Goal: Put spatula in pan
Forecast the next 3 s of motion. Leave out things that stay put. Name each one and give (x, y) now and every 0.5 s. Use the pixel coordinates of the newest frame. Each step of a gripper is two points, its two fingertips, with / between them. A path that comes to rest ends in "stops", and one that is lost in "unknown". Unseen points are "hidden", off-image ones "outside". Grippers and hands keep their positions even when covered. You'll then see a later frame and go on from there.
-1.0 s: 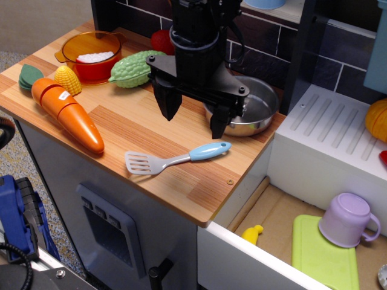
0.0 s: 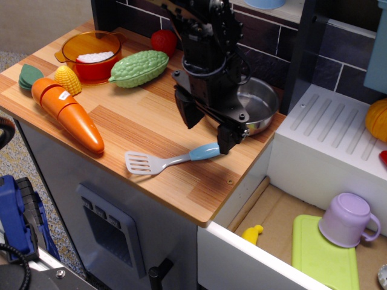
gray spatula with blue handle: (173, 159) (173, 160) (174, 165) (177, 159) (181, 118) (209, 91) (224, 86)
black robot gripper: (189, 128)/(224, 153) (188, 145)/(217, 168) (193, 152)/(210, 167) (198, 145)/(212, 158) (207, 109)/(219, 123) (230, 84)/(238, 98) (244, 80)/(249, 94)

